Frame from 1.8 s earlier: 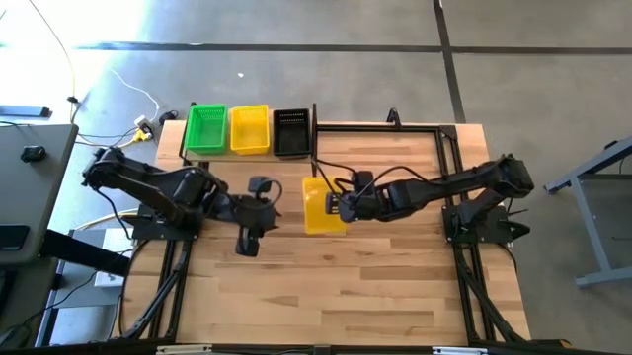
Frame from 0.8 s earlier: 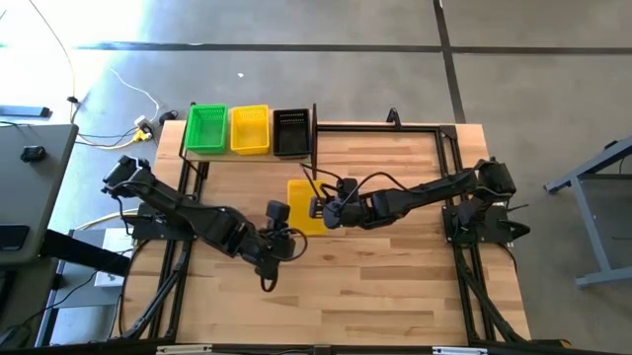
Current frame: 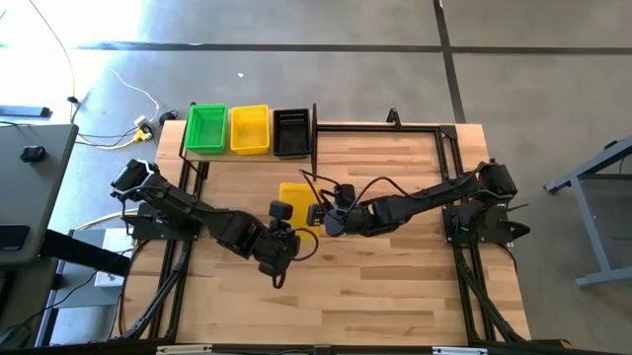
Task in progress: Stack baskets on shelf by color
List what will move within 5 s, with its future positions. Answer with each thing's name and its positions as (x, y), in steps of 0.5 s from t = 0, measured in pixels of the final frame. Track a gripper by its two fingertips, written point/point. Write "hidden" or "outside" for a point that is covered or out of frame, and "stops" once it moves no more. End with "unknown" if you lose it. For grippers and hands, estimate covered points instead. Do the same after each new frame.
yellow plastic basket: (298, 211) (296, 209) (292, 199) (275, 167) (255, 129) (248, 116) (246, 118) (247, 121) stops
robot's left gripper: (295, 230)/(294, 236) (293, 237)/(293, 237) (283, 227)/(283, 227) (272, 195)/(272, 195) (255, 155)/(255, 155) (248, 142)/(248, 142) (243, 137)/(243, 137) (244, 140)/(244, 140) stops
robot's right gripper: (314, 207)/(314, 207) (310, 207)/(312, 207) (307, 195)/(316, 192) (316, 174)/(324, 167) (326, 154)/(334, 146) (326, 144)/(333, 135) (328, 136)/(335, 128) stops

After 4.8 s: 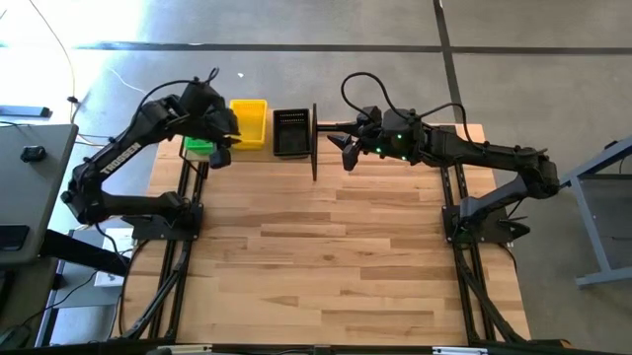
robot's left gripper: (240, 136)/(240, 142) (247, 154)/(247, 159) (255, 168)/(255, 173) (256, 171)/(256, 177) (255, 172)/(256, 177) (255, 170)/(255, 176) (255, 170)/(255, 175) (254, 167)/(255, 172) (255, 174)/(256, 179) (263, 196)/(263, 202) (258, 208)/(257, 214)
robot's right gripper: (328, 136)/(335, 127) (326, 140)/(333, 132) (316, 152)/(323, 144) (297, 164)/(305, 157) (309, 159)/(318, 153) (317, 150)/(327, 146) (312, 150)/(322, 147) (310, 150)/(319, 146) (321, 140)/(330, 135) (326, 156)/(333, 148) (329, 176)/(334, 165)

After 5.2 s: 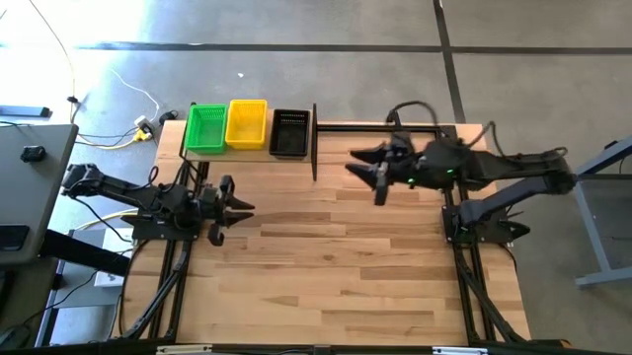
robot's right gripper: (343, 166)/(347, 155) (407, 134)/(412, 123) (405, 167)/(408, 156) (396, 191)/(397, 181) (397, 199)/(398, 189) stops

